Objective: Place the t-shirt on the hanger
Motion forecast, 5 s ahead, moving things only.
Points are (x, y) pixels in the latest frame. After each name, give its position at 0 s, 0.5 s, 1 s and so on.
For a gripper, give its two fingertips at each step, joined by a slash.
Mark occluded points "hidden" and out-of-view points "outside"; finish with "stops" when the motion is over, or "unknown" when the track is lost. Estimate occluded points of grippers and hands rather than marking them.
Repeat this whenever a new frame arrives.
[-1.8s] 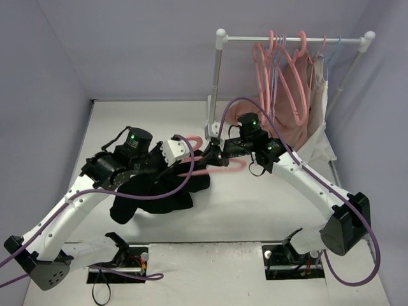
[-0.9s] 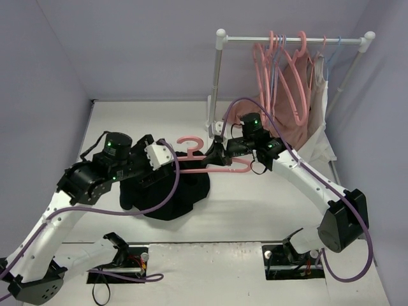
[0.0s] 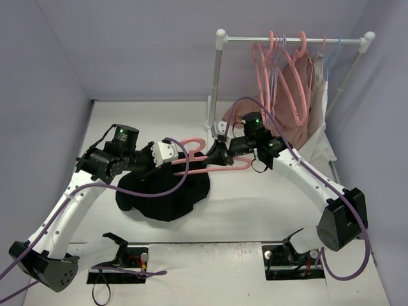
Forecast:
black t-shirt: (162, 185) (162, 187) (162, 187) (161, 186) (160, 186) (157, 187) (157, 187) (156, 187) (157, 188) (167, 184) (176, 180)
pink plastic hanger: (193, 162) (193, 163) (191, 164) (188, 163) (184, 164) (171, 164) (168, 165) (168, 165) (169, 165) (174, 163) (181, 161)
robot's left gripper: (162, 168)/(162, 168) (165, 171)/(165, 171) (172, 169)/(172, 171) (175, 168)/(175, 170) (170, 168)/(170, 169) (160, 168)/(160, 168) (160, 168)/(160, 169) (160, 168)/(160, 168) (159, 168)/(159, 169) (160, 170)/(160, 170) (165, 167)/(166, 167)
robot's right gripper: (202, 162)/(202, 162) (202, 163)/(202, 163) (198, 165)/(198, 164) (194, 164)/(194, 163) (193, 170)/(191, 154) (206, 153)/(219, 142) (187, 170)/(200, 165) (179, 174)/(192, 170) (194, 168)/(194, 168) (214, 150)/(214, 150) (227, 148)/(227, 148)

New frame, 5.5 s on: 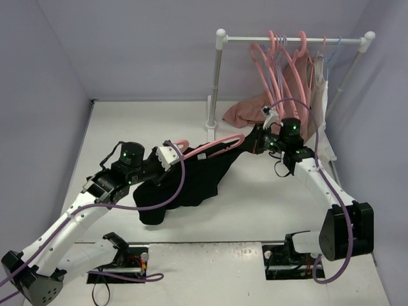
black t-shirt: (185, 177) (188, 175) (190, 176) (188, 176) (178, 175) (176, 179) (169, 182) (169, 184) (169, 187) (171, 187) (173, 188)
pink plastic hanger: (189, 159) (194, 155) (196, 157) (192, 162) (178, 156) (185, 160) (176, 163) (180, 166) (182, 171) (186, 170) (189, 170)
robot's left gripper: (173, 166)/(173, 166) (175, 157)/(175, 157) (176, 160)/(176, 160) (168, 169)/(168, 169) (166, 160)/(166, 161) (170, 166)/(170, 166) (167, 166)/(167, 167) (170, 170)/(170, 171) (172, 177)/(173, 177) (173, 173)/(173, 173) (178, 174)/(178, 175)
robot's right gripper: (238, 144)/(238, 144) (244, 136)/(244, 136) (249, 134)/(249, 134) (239, 136)/(239, 136) (218, 130)/(218, 130) (188, 145)/(189, 145) (192, 155)/(203, 142) (221, 150)/(227, 134) (213, 166)/(215, 151) (208, 170)/(208, 168) (209, 170)/(209, 168)

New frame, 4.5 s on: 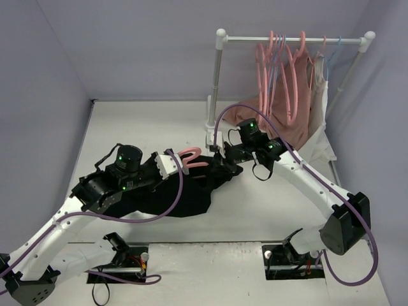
black t-shirt: (171, 187) (173, 188) (176, 185) (193, 157) (165, 83) (192, 119) (160, 89) (204, 131) (251, 150) (244, 148) (236, 122)
pink plastic hanger: (186, 170) (189, 170) (190, 160) (188, 128) (179, 45) (190, 73) (185, 54) (235, 78) (267, 97) (259, 83) (253, 57)
robot's left gripper: (174, 172)/(174, 173) (178, 174)/(178, 174) (156, 158)/(159, 162) (124, 129)/(130, 132) (79, 118)/(88, 120) (93, 125)/(102, 127) (95, 125)/(103, 127) (101, 127)/(109, 130) (119, 129)/(126, 131) (126, 135)/(132, 137) (128, 138)/(134, 140)
robot's right gripper: (209, 170)/(209, 168) (209, 171)/(209, 169) (214, 163)/(214, 162) (211, 132)/(211, 131) (205, 63)/(205, 61) (219, 99)/(219, 98) (207, 75)/(207, 74) (253, 108)/(254, 107) (280, 123)/(281, 122) (265, 102)/(266, 102) (256, 77)/(257, 77)

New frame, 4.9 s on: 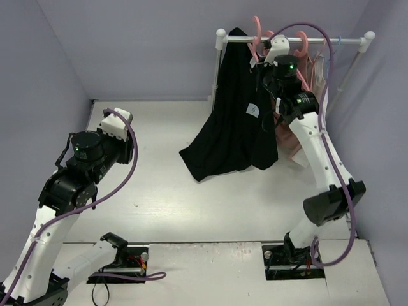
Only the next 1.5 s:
black t-shirt: (237, 121) (230, 125) stops
pink plastic hanger: (254, 56) (246, 65) (244, 67) (244, 68)
robot's left gripper: (127, 137)/(134, 139) (130, 143)/(136, 145) (114, 143)/(133, 148) (95, 168)/(116, 171)
robot's right gripper: (258, 76)/(259, 76) (245, 88)/(254, 87) (280, 107)/(310, 104) (298, 163)/(326, 161)

